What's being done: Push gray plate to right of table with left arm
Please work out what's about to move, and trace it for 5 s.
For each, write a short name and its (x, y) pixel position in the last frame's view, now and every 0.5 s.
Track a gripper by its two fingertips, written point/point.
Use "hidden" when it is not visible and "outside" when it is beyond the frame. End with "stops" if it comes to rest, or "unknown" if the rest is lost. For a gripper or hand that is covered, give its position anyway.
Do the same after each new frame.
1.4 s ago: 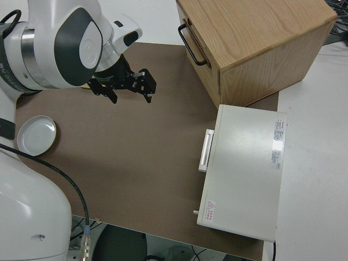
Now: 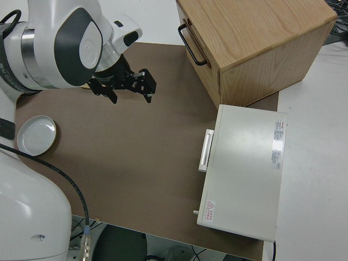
gray plate: (36, 135) (36, 135) (36, 135) (37, 135) (38, 135) (47, 137) (59, 139) (77, 141) (96, 144) (114, 146) (117, 146)
left gripper: outside outside (9, 135)/(10, 133) (14, 138)/(16, 135) (21, 141)/(22, 138) (31, 142)/(32, 139) (41, 142)/(43, 140) (59, 145)/(60, 142) (78, 148)/(79, 146) (96, 151)/(96, 148) (97, 146)/(98, 144)

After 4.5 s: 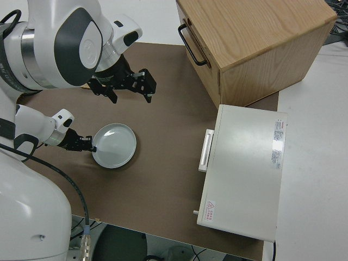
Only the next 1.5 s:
left gripper: (96, 151)/(96, 148) (97, 147)/(98, 144) (73, 132)/(75, 129) (37, 112)/(38, 109)

